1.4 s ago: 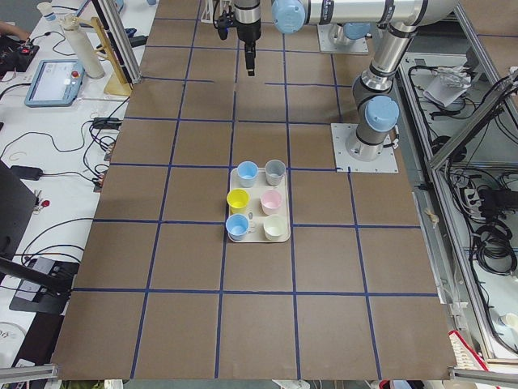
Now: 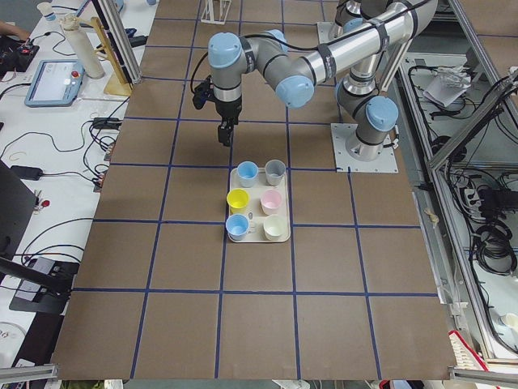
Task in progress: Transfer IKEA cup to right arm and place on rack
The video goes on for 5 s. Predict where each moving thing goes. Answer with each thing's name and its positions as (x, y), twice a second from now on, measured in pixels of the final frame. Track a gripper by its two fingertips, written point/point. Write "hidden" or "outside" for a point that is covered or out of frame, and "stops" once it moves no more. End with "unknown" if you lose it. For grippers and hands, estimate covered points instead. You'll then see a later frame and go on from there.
light blue cup: (248, 173) (248, 173) (248, 173) (248, 173) (248, 173) (248, 173) (247, 173) (246, 171) (233, 139) (218, 96) (218, 50)
robot's left gripper: (228, 145)/(235, 125) (224, 170)/(234, 152) (230, 183)/(241, 165) (233, 187)/(244, 168) (235, 188)/(245, 171) (236, 187)/(245, 172) (238, 186)/(246, 172) (241, 178)/(241, 177) (226, 159)/(226, 159) (216, 103)/(216, 103) (214, 55)/(214, 55)

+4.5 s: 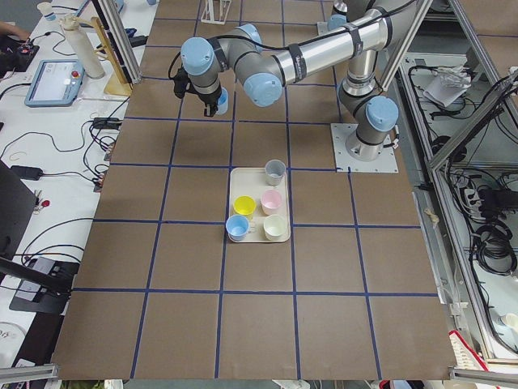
light blue cup: (219, 100) (218, 55) (217, 11) hidden hidden hidden hidden hidden hidden hidden hidden
robot's left gripper: (216, 109)/(216, 108) (215, 60)/(214, 59) (222, 24)/(222, 23) (233, 4)/(233, 4) outside (242, 3)/(241, 3) (240, 1)/(239, 0) stops

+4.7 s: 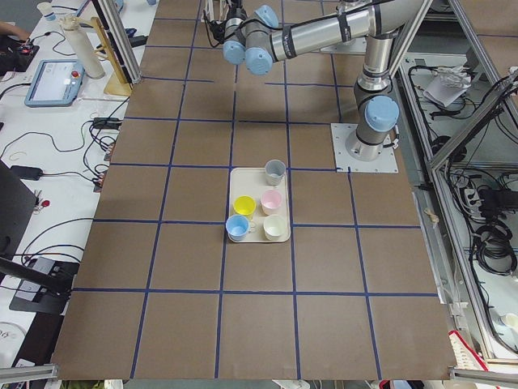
robot's left gripper: outside outside outside outside (241, 10)/outside (239, 35)/(225, 14) (231, 61)/(221, 40) (225, 73)/(223, 55) (233, 79)/(234, 64) (244, 70)/(244, 54) (247, 66)/(248, 51)
robot's right gripper: outside outside outside outside outside outside (239, 8)/(248, 8) (235, 8)/(240, 2) outside outside outside

